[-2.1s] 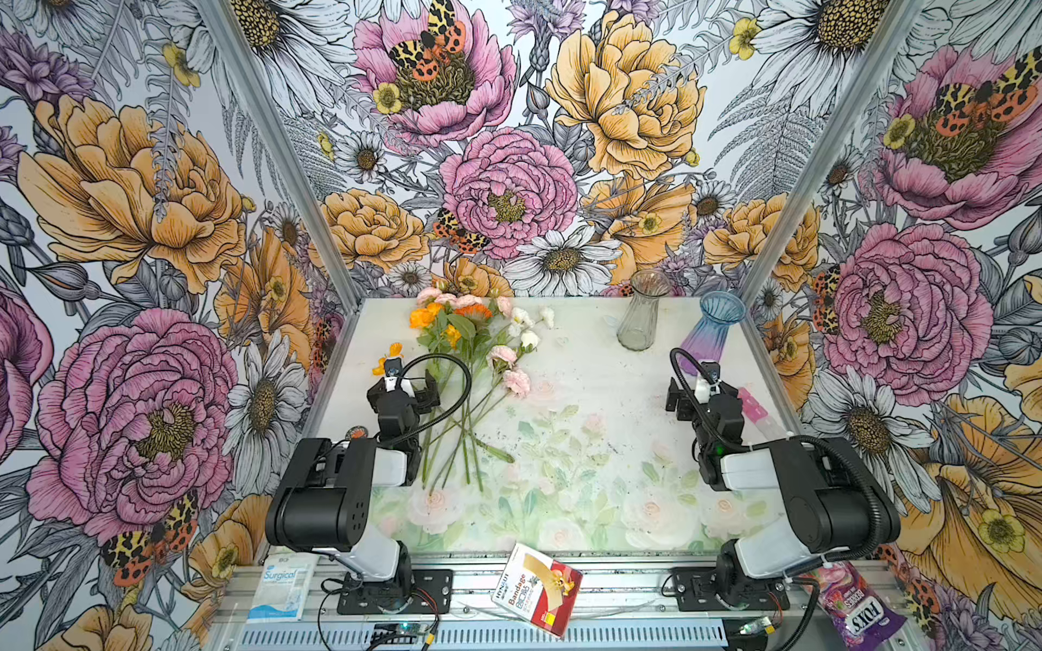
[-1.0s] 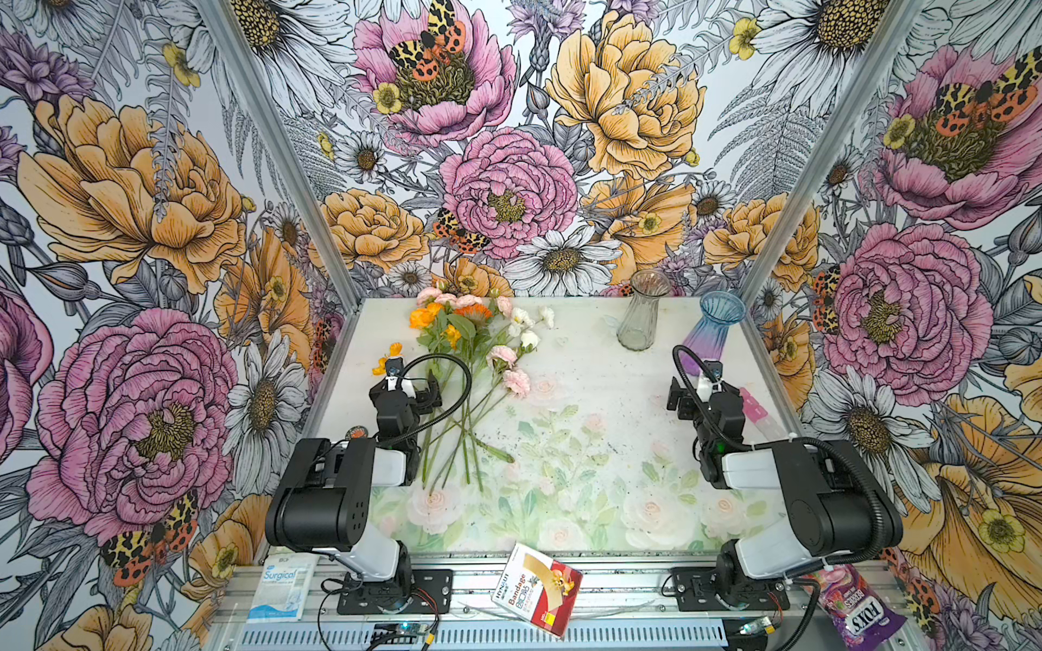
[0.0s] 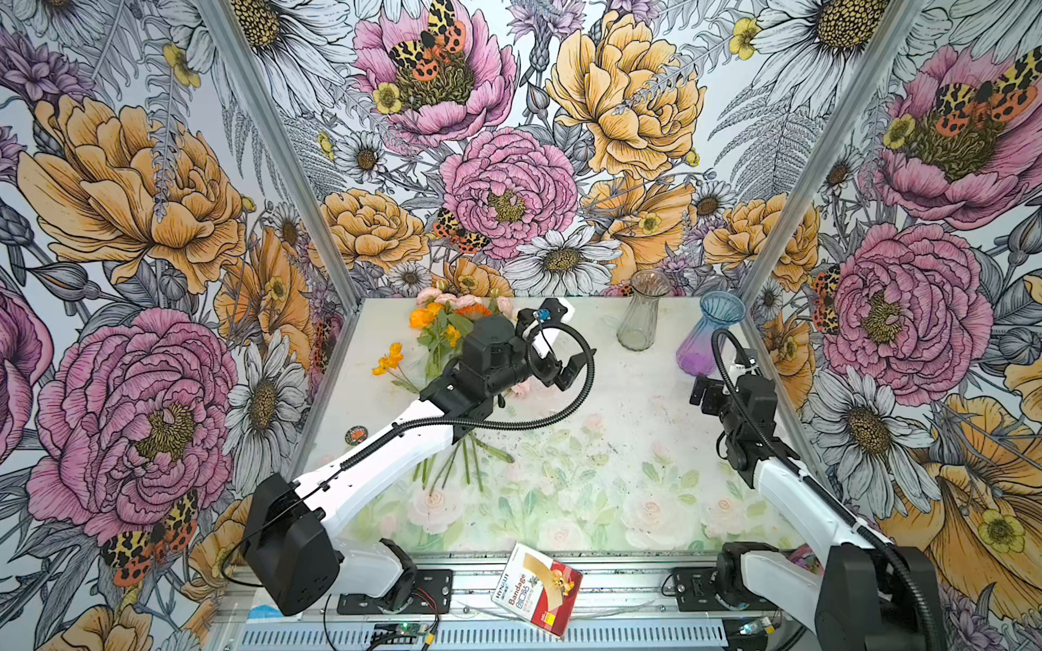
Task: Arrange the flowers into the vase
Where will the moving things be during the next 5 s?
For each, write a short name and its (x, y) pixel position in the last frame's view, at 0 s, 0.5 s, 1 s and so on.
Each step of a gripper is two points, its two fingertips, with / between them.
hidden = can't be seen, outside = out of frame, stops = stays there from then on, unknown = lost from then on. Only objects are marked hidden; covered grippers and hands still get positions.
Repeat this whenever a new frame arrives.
blue and purple glass vase: (710, 334) (710, 334) (710, 334) (710, 334) (710, 334) (709, 333) (706, 333) (704, 337) (689, 356) (624, 382) (587, 395)
robot's left gripper: (558, 316)/(593, 350) (563, 342)/(593, 376) (564, 345)/(593, 378) (561, 346)/(591, 377) (562, 346)/(591, 377) (562, 347)/(591, 377) (565, 349)/(594, 380) (566, 350)/(595, 381) (565, 348)/(595, 379) (518, 374)/(558, 391) (490, 407)/(530, 414)
robot's right gripper: (700, 375)/(745, 383) (700, 345)/(741, 348) (698, 322)/(738, 323) (697, 318)/(736, 319) (695, 317)/(733, 318) (694, 319)/(730, 319) (698, 317)/(724, 316) (696, 325)/(723, 323) (682, 341)/(709, 338) (613, 374)/(635, 362) (569, 390)/(588, 374)

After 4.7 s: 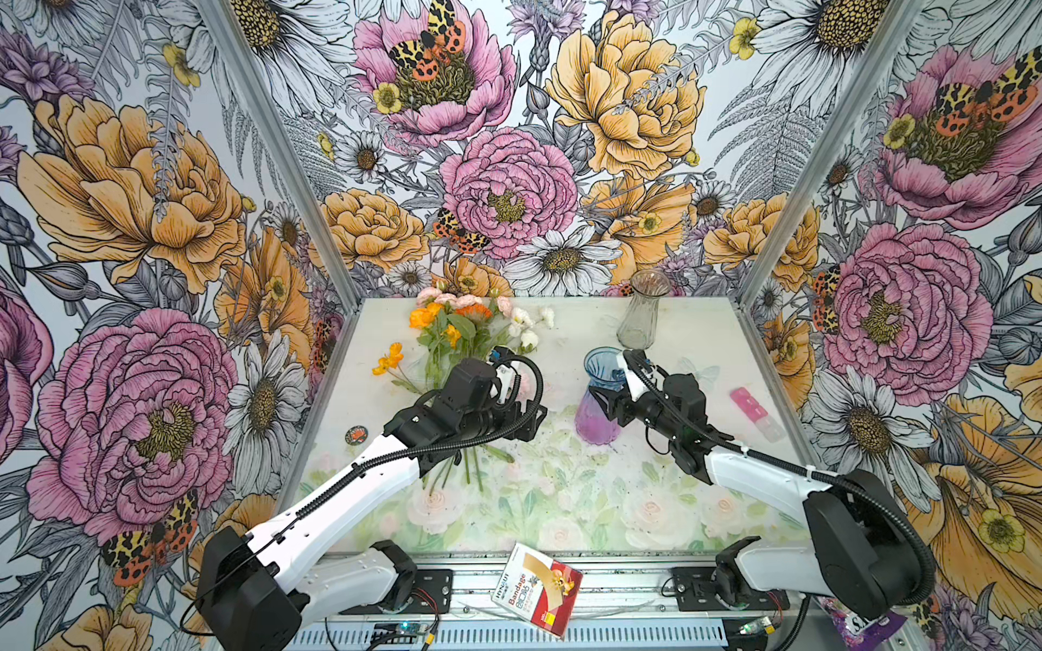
blue and purple glass vase: (602, 395) (577, 395) stops
large orange flower: (467, 374) (467, 374) (467, 374) (467, 374) (467, 374) (467, 374) (467, 374) (467, 373) (461, 356) (444, 328) (434, 256)
robot's left gripper: (505, 401)/(545, 412) (480, 408)/(521, 412) (467, 415)/(498, 413) (457, 405)/(493, 402) (463, 388)/(485, 387) (467, 379)/(479, 379) (467, 372)/(477, 372) (473, 371)/(475, 371) (463, 353)/(465, 353) (443, 334)/(445, 334) (458, 275)/(459, 275)
robot's right gripper: (590, 387)/(611, 373) (561, 392)/(581, 375) (560, 391)/(581, 373) (554, 390)/(585, 363) (580, 410)/(613, 388) (571, 453)/(604, 428) (558, 456)/(591, 430) (562, 451)/(596, 425) (556, 453)/(591, 427) (549, 451)/(582, 423) (558, 419)/(592, 391)

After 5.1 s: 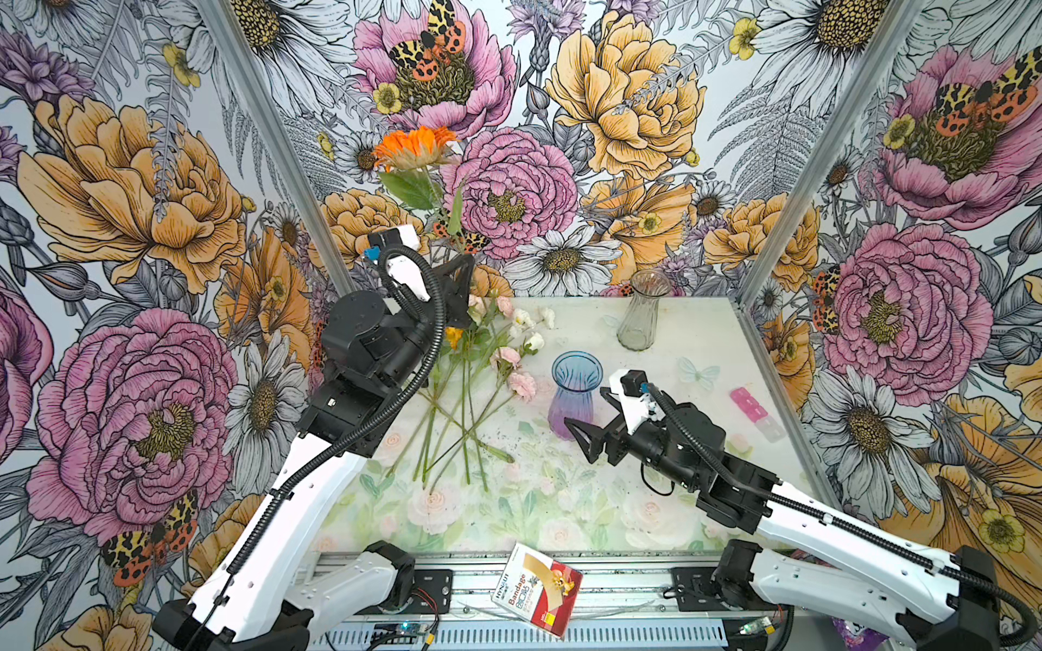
large orange flower: (433, 238) (502, 255) (543, 281) (556, 312) (562, 324) (567, 323) (585, 319) (597, 317) stops
robot's left gripper: (469, 257)/(471, 257) (547, 242)/(548, 242) (561, 299)/(563, 300) (567, 325)/(569, 325) (571, 334)/(572, 335) (568, 339)/(574, 340) (564, 342)/(576, 346) (507, 328)/(530, 332) (459, 388)/(473, 383) (466, 384)/(477, 381) (469, 388)/(476, 386)
robot's right gripper: (565, 420)/(599, 392) (596, 429)/(631, 402) (600, 431)/(635, 405) (594, 433)/(629, 407) (591, 434)/(627, 408) (590, 434)/(626, 409) (587, 435)/(622, 409) (576, 439)/(610, 412) (543, 449)/(575, 417) stops

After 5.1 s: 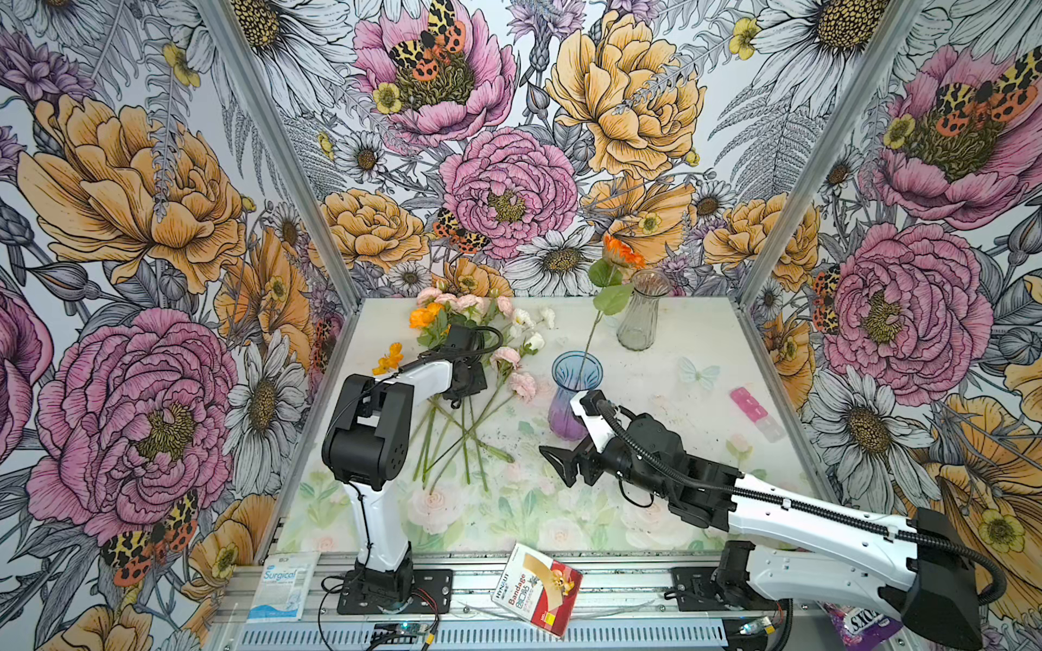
pale pink rose spray: (467, 378) (467, 361) (453, 329) (428, 242) (434, 185) (487, 170) (533, 233) (543, 269) (527, 282) (511, 296) (505, 301)
robot's left gripper: (470, 388)/(476, 386) (467, 375)/(469, 374) (446, 357)/(448, 357) (434, 316)/(437, 316) (489, 280)/(491, 280) (530, 274)/(532, 275) (561, 318)/(564, 319) (560, 338)/(562, 339) (556, 340)/(564, 342) (550, 342)/(568, 348) (518, 338)/(543, 344)
robot's right gripper: (541, 448)/(572, 416) (538, 450)/(569, 418) (537, 449)/(568, 417) (561, 432)/(594, 404) (585, 432)/(620, 409) stops

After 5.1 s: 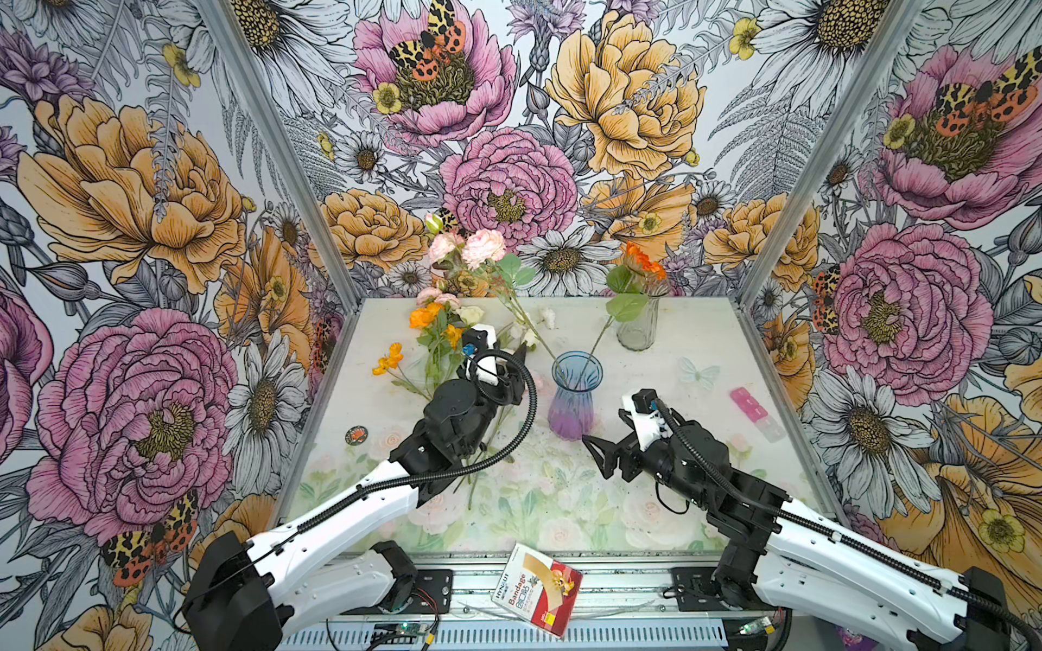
cream white rose: (443, 374) (443, 374) (443, 374) (443, 374) (442, 374) (438, 371) (432, 366) (423, 360) (415, 354) (406, 353) (389, 341)
small orange blossom sprig: (436, 402) (436, 402) (436, 402) (436, 402) (437, 401) (438, 397) (437, 398) (436, 402) (435, 406) (426, 445) (421, 459)
robot's left gripper: (500, 342)/(524, 346) (452, 387)/(465, 384) (459, 377)/(467, 374) (463, 381)/(471, 379) (462, 378)/(469, 377) (464, 378)/(465, 378) (449, 358)/(450, 358) (446, 358)/(448, 358) (444, 363)/(446, 362) (438, 365)/(439, 365) (419, 349)/(420, 348)
robot's right gripper: (583, 437)/(618, 414) (556, 444)/(588, 417) (532, 452)/(564, 424) (530, 451)/(561, 424) (530, 451)/(562, 423) (530, 450)/(562, 423) (529, 449)/(561, 422) (519, 453)/(551, 425) (476, 447)/(503, 419) (456, 452)/(480, 426) (466, 458)/(491, 433)

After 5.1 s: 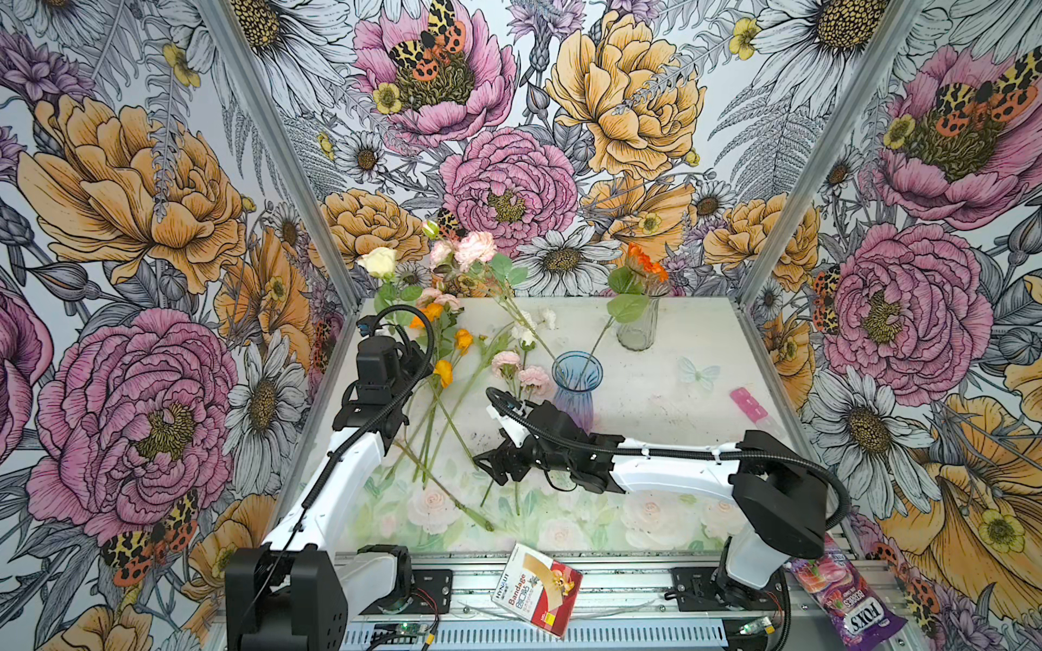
cream white rose: (386, 339) (429, 276) (518, 225) (568, 228) (578, 261) (577, 297) (584, 313) (595, 316) stops
robot's left gripper: (416, 347)/(417, 346) (423, 325)/(425, 326) (548, 266)/(551, 266) (575, 250)/(577, 250) (573, 286)/(575, 287) (571, 319)/(573, 319) (574, 330)/(581, 333) (557, 338)/(590, 352) (455, 352)/(487, 347) (409, 445)/(428, 430) (402, 461)/(417, 447)
robot's right gripper: (475, 459)/(500, 432) (567, 426)/(600, 394) (611, 426)/(648, 404) (611, 427)/(648, 405) (612, 431)/(649, 409) (608, 433)/(646, 411) (603, 436)/(640, 415) (602, 436)/(639, 415) (572, 457)/(606, 428) (516, 489)/(545, 448) (512, 487)/(542, 445)

